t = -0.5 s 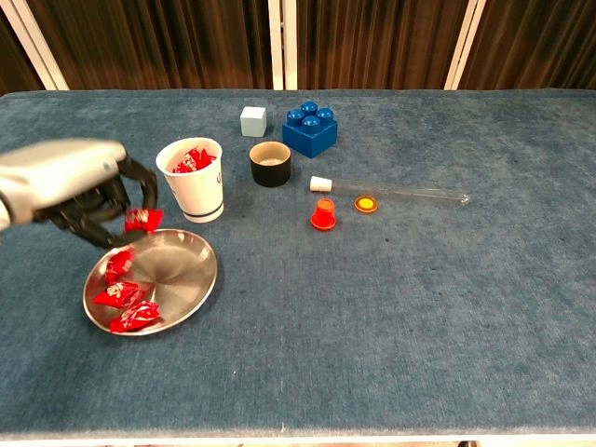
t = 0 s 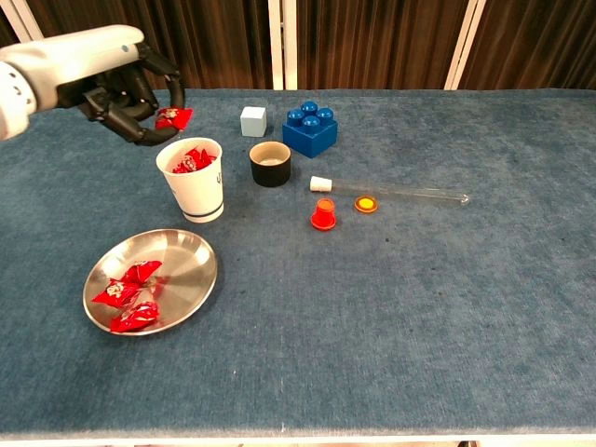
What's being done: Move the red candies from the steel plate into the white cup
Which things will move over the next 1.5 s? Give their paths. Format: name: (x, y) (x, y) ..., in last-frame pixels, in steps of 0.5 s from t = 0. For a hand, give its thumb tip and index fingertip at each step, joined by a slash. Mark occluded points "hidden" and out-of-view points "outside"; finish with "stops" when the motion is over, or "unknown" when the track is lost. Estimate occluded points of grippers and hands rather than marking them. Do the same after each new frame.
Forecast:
red wrapped candy: (173, 118) (197, 153) (191, 156) (191, 156)
five-fingered robot hand: (176, 131)/(177, 107) (187, 158)/(194, 141) (153, 142)/(167, 102) outside

